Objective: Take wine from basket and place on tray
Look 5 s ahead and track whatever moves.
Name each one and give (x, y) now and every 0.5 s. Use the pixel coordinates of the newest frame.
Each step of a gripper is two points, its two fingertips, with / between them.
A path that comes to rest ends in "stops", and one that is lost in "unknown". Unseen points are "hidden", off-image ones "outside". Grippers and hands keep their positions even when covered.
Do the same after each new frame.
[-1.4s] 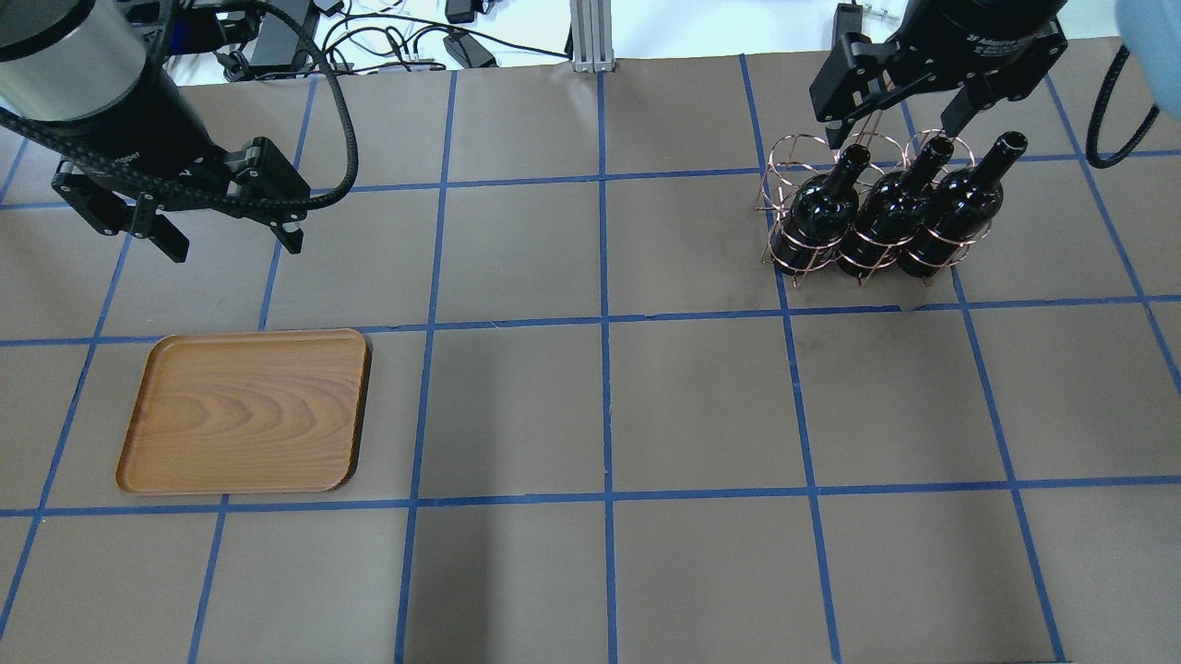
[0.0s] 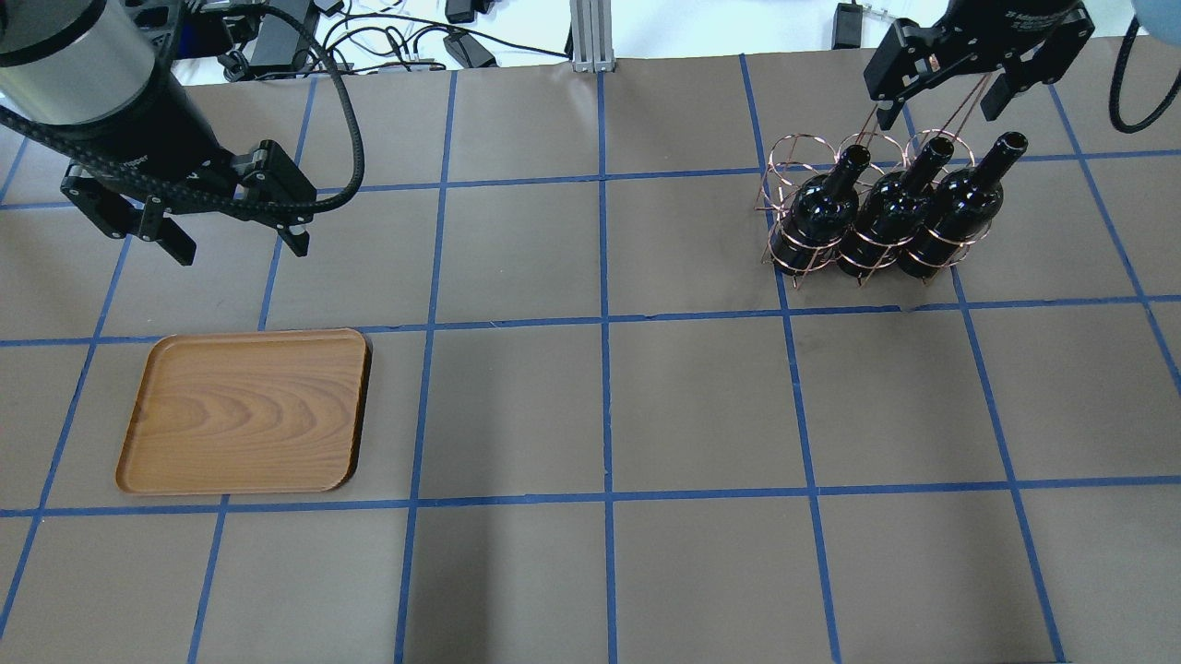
dark wine bottle: (893, 208) (893, 208) (893, 208) (893, 208) (897, 200) (911, 174) (891, 221) (870, 269) (695, 312) (553, 352) hidden
robot's left gripper: (194, 253)/(298, 245) (192, 252)/(297, 245) (191, 251)/(296, 244) (192, 252)/(296, 245) (192, 252)/(297, 245) (191, 252)/(296, 245) (192, 252)/(297, 245) (182, 243)/(288, 236) (161, 229)/(268, 222) (119, 218)/(226, 215) (123, 225)/(230, 222)
robot's right gripper: (878, 125)/(972, 118) (891, 129)/(973, 120) (882, 150)/(951, 143) (890, 175)/(934, 170) (905, 172)/(935, 168) (924, 128)/(954, 124) (954, 115)/(989, 110) (870, 217)/(906, 215) (684, 269)/(717, 271) (528, 319)/(559, 325) (424, 358)/(455, 365)

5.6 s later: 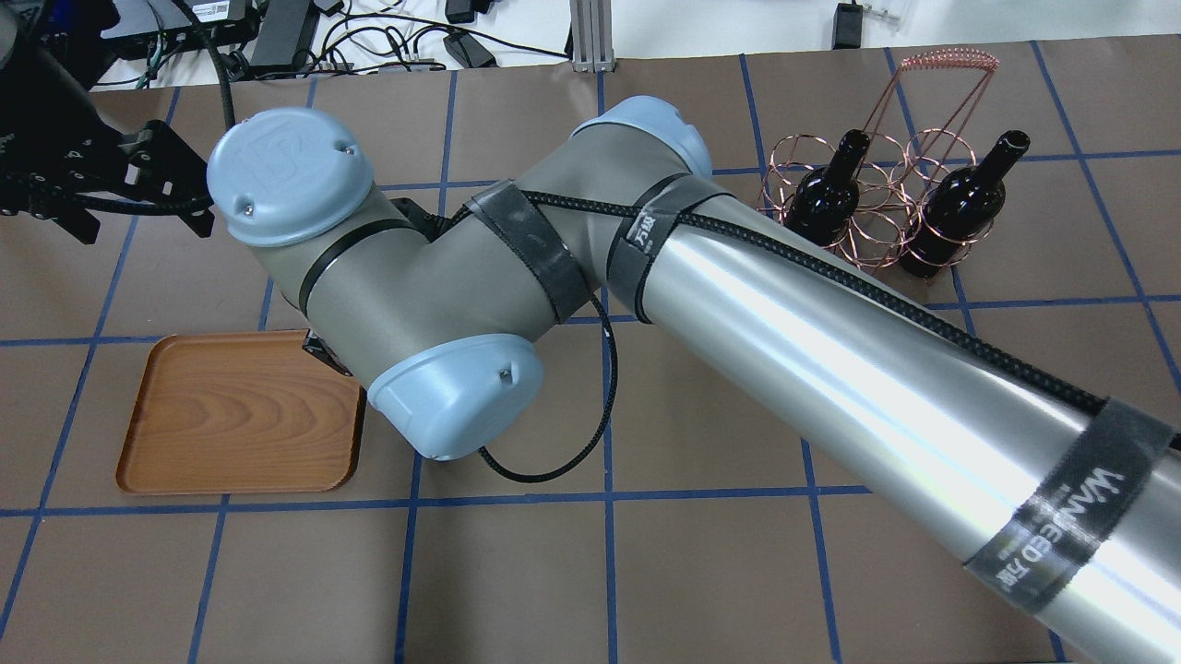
dark wine bottle: hidden (417, 404) (417, 404) (417, 404) (417, 404) (417, 404) (417, 404) (417, 404) (417, 404) (414, 403) (385, 388)
robot's left gripper: (95, 231)/(203, 226) (72, 246)/(180, 241) (81, 257)/(188, 252) (174, 283)/(272, 287) (283, 301)/(371, 311) (320, 328)/(402, 337) (346, 350)/(419, 360) (349, 357)/(412, 366) (362, 362)/(402, 368) (368, 364)/(396, 368) (336, 347)/(365, 353)
robot's right gripper: (392, 381)/(425, 388) (355, 360)/(437, 380) (389, 290)/(484, 316) (567, 220)/(670, 234) (759, 180)/(867, 175) (791, 170)/(900, 160) (790, 170)/(900, 160) (790, 175)/(899, 165) (789, 174)/(897, 164) (789, 169)/(899, 161) (789, 164)/(899, 156)

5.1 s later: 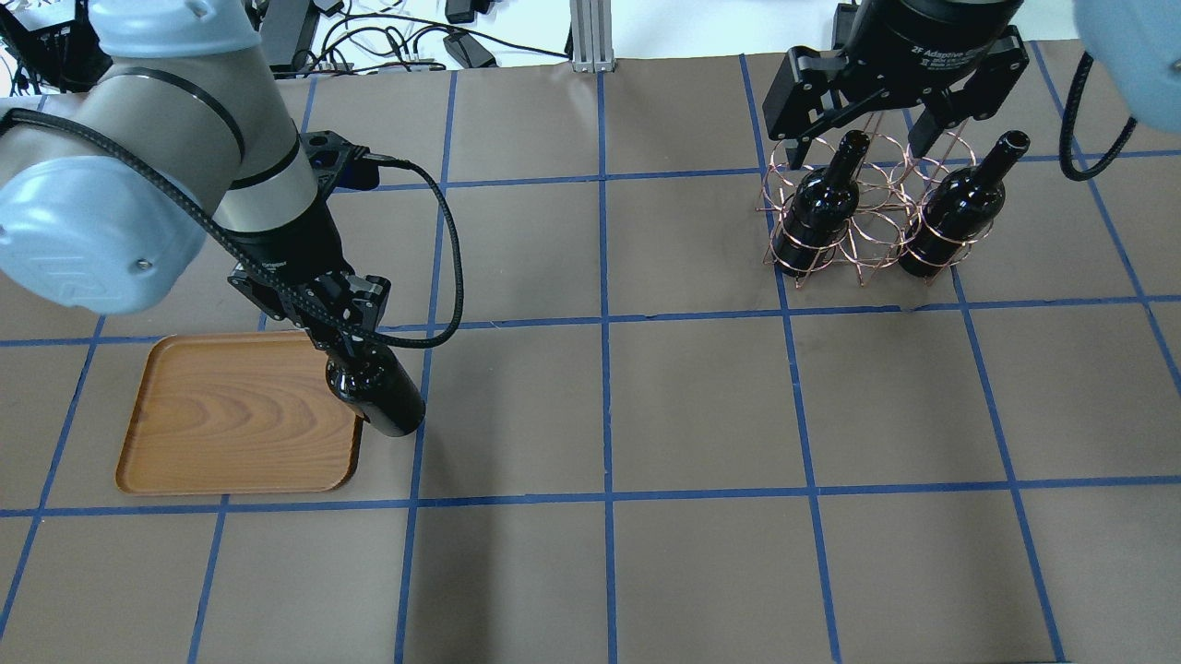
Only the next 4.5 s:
dark wine bottle: (369, 380) (295, 356) (185, 369) (191, 376) (195, 382) stops
robot's left gripper: (321, 336)/(351, 342) (200, 304)/(231, 309) (107, 319)/(136, 324) (120, 328)/(147, 333) (120, 330)/(147, 335) (112, 326)/(146, 333) (51, 287)/(136, 300) (65, 230)/(169, 229) (180, 225)/(287, 233) (233, 231)/(340, 237)

